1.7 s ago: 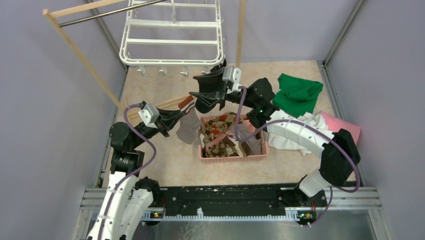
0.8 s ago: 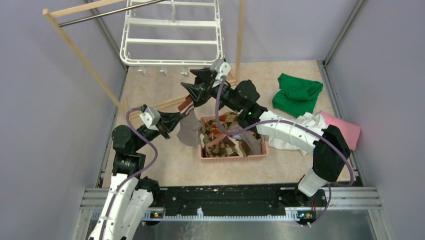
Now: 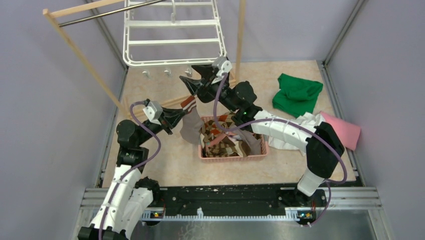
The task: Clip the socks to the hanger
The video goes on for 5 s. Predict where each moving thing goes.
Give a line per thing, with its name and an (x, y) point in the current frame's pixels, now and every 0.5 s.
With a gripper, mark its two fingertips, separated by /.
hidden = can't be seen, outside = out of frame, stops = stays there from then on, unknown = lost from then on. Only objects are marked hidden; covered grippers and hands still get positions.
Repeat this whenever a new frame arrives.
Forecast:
grey sock with red striped cuff: (191, 122) (192, 120) (192, 119) (192, 113) (190, 108) (189, 105) (188, 102) (188, 101) stops
robot's left gripper: (187, 109)/(187, 109) (187, 109)/(187, 109) (188, 109)/(188, 109) (187, 98)/(187, 98) (186, 94)/(186, 94) (186, 90)/(186, 90) (182, 88)/(182, 88) (183, 89)/(183, 89) (184, 86)/(184, 86) stops
robot's right gripper: (180, 76)/(190, 66) (180, 73)/(189, 63) (184, 68)/(186, 66) (185, 68)/(186, 66) stops

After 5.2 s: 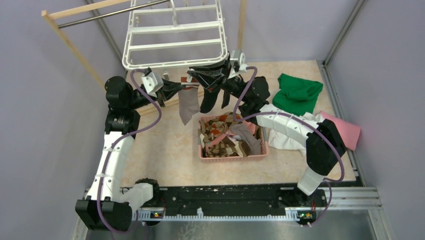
robot's left gripper: (185, 85)/(185, 85) (184, 84)/(184, 84) (183, 82)/(183, 82) (184, 83)/(184, 83) (184, 83)/(184, 83) (182, 82)/(183, 83) (176, 80)/(181, 86) (172, 85)/(180, 93) (171, 92)/(179, 99) stops
robot's right gripper: (188, 70)/(188, 69) (188, 70)/(188, 69) (188, 71)/(188, 69) (188, 71)/(188, 69) (186, 75)/(189, 68) (186, 85)/(190, 70) (190, 88)/(195, 71) (195, 92)/(200, 74) (198, 97)/(200, 80) (197, 98)/(200, 84) (202, 91)/(204, 84)

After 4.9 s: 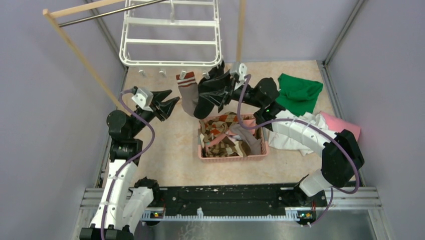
grey sock with red striped cuff: (246, 138) (246, 138) (246, 138) (246, 138) (246, 138) (246, 137) (245, 134) (235, 123) (225, 109) (222, 104) (222, 99)
black sock: (206, 97) (212, 89) (212, 93) (212, 95) (209, 96) (207, 98) (204, 96) (210, 97) stops
robot's left gripper: (171, 90)/(178, 96) (169, 98)/(179, 106) (165, 99)/(181, 108) (169, 106)/(184, 112) (172, 112)/(184, 115) (172, 115)/(183, 116) (173, 113)/(183, 118) (183, 115)/(190, 129) (197, 120)/(203, 135) (205, 124)/(213, 131) (205, 123)/(206, 120)
robot's right gripper: (200, 92)/(203, 83) (212, 85)/(215, 80) (233, 85)/(239, 75) (239, 120)/(244, 106) (243, 137)/(246, 127) (240, 134)/(240, 133) (241, 126)/(241, 125) (236, 107)/(236, 107) (227, 91)/(227, 91) (225, 86)/(225, 86) (224, 81)/(224, 81)

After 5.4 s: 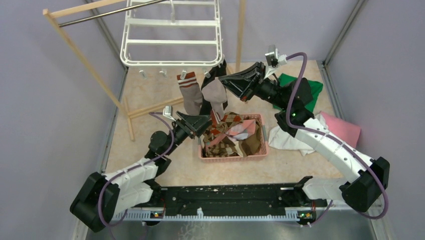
grey sock with red striped cuff: (215, 98) (215, 96) (214, 95) (214, 94) (211, 103) (207, 118) (207, 128) (216, 124) stops
robot's left gripper: (210, 121)/(210, 115) (212, 111)/(210, 107) (213, 116)/(211, 111) (217, 115)/(215, 110) (215, 110)/(215, 110) (206, 109)/(206, 109) (202, 118)/(202, 118) (209, 112)/(209, 112) (210, 112)/(210, 112) (203, 103)/(208, 120) (184, 111)/(199, 130)
robot's right gripper: (218, 78)/(218, 78) (217, 77)/(217, 77) (217, 75)/(217, 75) (216, 74)/(217, 74) (216, 75)/(216, 75) (231, 99)/(236, 91) (222, 127)/(221, 109) (214, 124)/(211, 108) (212, 113)/(211, 109) (212, 109)/(212, 109) (211, 107)/(211, 106)

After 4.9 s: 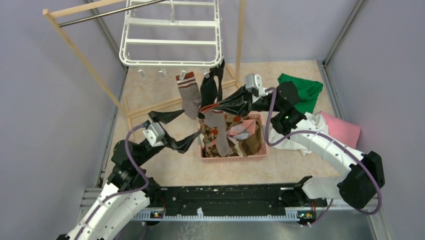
grey sock with red striped cuff: (217, 127) (210, 127) (207, 126) (207, 127) (206, 129) (205, 132) (204, 133) (203, 132) (203, 132) (195, 133) (181, 134)
robot's left gripper: (185, 110)/(200, 130) (183, 108)/(196, 124) (190, 109)/(196, 118) (197, 114)/(197, 114) (194, 116)/(194, 116) (196, 115)/(196, 115) (193, 113)/(198, 120) (192, 112)/(196, 119) (197, 116)/(197, 116) (188, 118)/(188, 118) (176, 119)/(176, 119)
robot's right gripper: (212, 106)/(212, 106) (203, 110)/(203, 110) (201, 109)/(201, 109) (201, 109)/(201, 109) (201, 118)/(200, 105) (199, 116)/(198, 113) (198, 112)/(198, 111) (198, 111)/(198, 111) (198, 111)/(198, 110) (200, 117)/(198, 102) (191, 112)/(190, 95)

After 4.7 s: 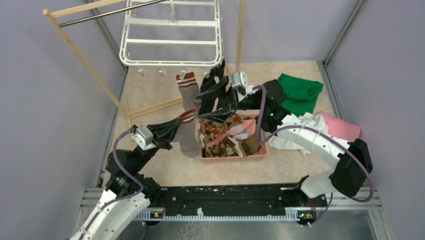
grey sock with red striped cuff: (190, 95) (190, 95) (190, 95) (190, 95) (192, 94) (196, 93) (204, 93) (212, 93) (213, 91) stops
grey sock with red striped cuff: (188, 134) (180, 137) (177, 140) (176, 140) (176, 139) (177, 139) (179, 139) (181, 138) (184, 137) (186, 136) (188, 134)
black sock: (209, 95) (209, 95) (209, 95) (209, 95) (209, 95) (211, 94) (218, 87) (225, 81) stops
black sock: (219, 84) (219, 84) (219, 84) (219, 84) (219, 84) (220, 81) (221, 72) (222, 63) stops
robot's left gripper: (183, 117)/(183, 117) (175, 122)/(175, 122) (174, 123)/(174, 123) (170, 123)/(170, 123) (171, 123)/(171, 123) (173, 123)/(173, 123) (176, 122)/(176, 122) (178, 121)/(178, 121) (182, 120)/(182, 120) (185, 118)/(185, 118) (187, 116)/(187, 116)
robot's right gripper: (197, 115)/(195, 98) (185, 110)/(184, 93) (165, 101)/(169, 86) (162, 92)/(170, 80) (163, 87)/(173, 76) (172, 79)/(182, 69) (183, 78)/(193, 64) (186, 76)/(194, 62) (190, 73)/(196, 60) (192, 74)/(198, 59) (193, 76)/(199, 60)

